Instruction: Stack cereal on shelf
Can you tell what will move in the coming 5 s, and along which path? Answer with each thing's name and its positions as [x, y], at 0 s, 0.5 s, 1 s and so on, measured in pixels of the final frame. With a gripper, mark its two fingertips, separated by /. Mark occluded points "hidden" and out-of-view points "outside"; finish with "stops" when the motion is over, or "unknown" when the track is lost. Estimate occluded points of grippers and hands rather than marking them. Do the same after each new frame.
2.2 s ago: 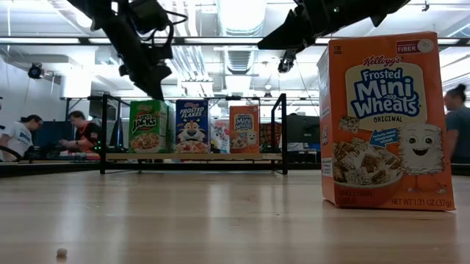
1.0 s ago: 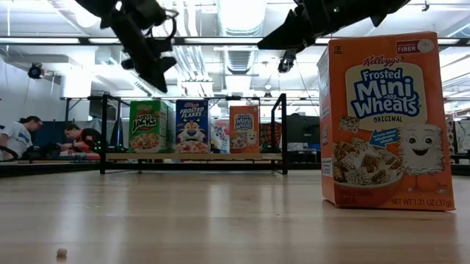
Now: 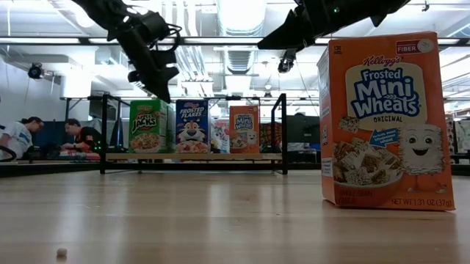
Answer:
robot's left gripper: [168, 102]/[168, 102] [171, 109]/[171, 109] [172, 110]/[172, 110] [176, 82]/[176, 82] outside [154, 17]/[154, 17] [155, 19]/[155, 19] [157, 12]/[157, 12] [158, 5]/[158, 5] stops
robot's right gripper: [256, 45]/[256, 45] [256, 45]/[256, 45] [256, 45]/[256, 45] [256, 45]/[256, 45] [257, 46]/[257, 46] [263, 58]/[263, 58] [267, 49]/[267, 49] [287, 22]/[287, 22] [312, 8]/[312, 9] [346, 12]/[346, 12] [361, 18]/[361, 18]

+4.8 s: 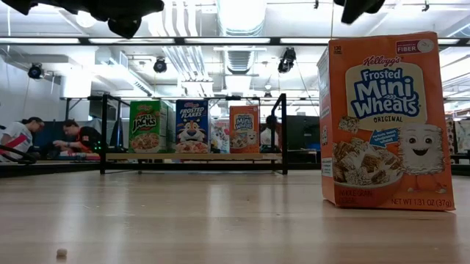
orange Frosted Mini Wheats box: [385, 121] [385, 121] [385, 121] [385, 121] [356, 110] [307, 93] [258, 75] [245, 84] [248, 98] [247, 114] [246, 124]
robot's left gripper: [159, 4]/[159, 4] [159, 4]/[159, 4] [160, 3]/[160, 3] [160, 3]/[160, 3] outside outside outside outside outside stops
robot's right gripper: [353, 18]/[353, 18] [369, 16]/[367, 19] [408, 0]/[367, 40] [413, 42]/[373, 71] [399, 51]/[377, 66] [334, 36]/[325, 47] [252, 40]/[251, 44] [250, 62]/[248, 64] [253, 80]/[252, 82] [247, 93]/[245, 94] [248, 108]/[247, 109]

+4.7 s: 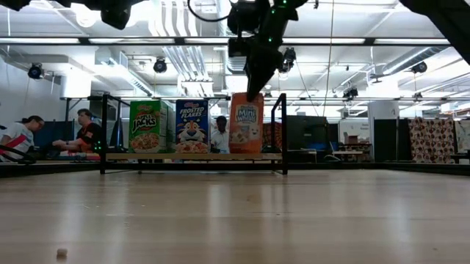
robot's left gripper: outside outside outside outside outside outside outside outside outside [147, 3]/[147, 3] [146, 13]/[146, 13]
robot's right gripper: [248, 101]/[247, 102] [248, 109]/[247, 109] [247, 109]/[245, 109] [248, 103]/[247, 104] [239, 103]/[238, 105] [241, 110]/[241, 110] [243, 109]/[242, 109] [244, 106]/[243, 106] [231, 76]/[231, 78] [221, 73]/[220, 75] [237, 77]/[237, 77]

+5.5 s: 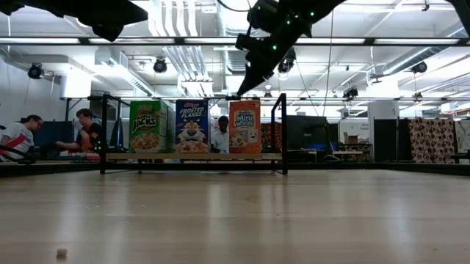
robot's left gripper: [146, 14]/[146, 14] [122, 23]/[122, 23] [105, 32]/[105, 32] [105, 40]/[105, 40] [105, 41]/[105, 41] [105, 41]/[105, 41] [107, 43]/[107, 43] stops
robot's right gripper: [237, 96]/[237, 96] [227, 49]/[227, 49] [273, 32]/[273, 32] [319, 29]/[319, 29] [357, 23]/[357, 23] [375, 19]/[375, 19] outside [390, 0]/[390, 0] [381, 18]/[381, 18] stops

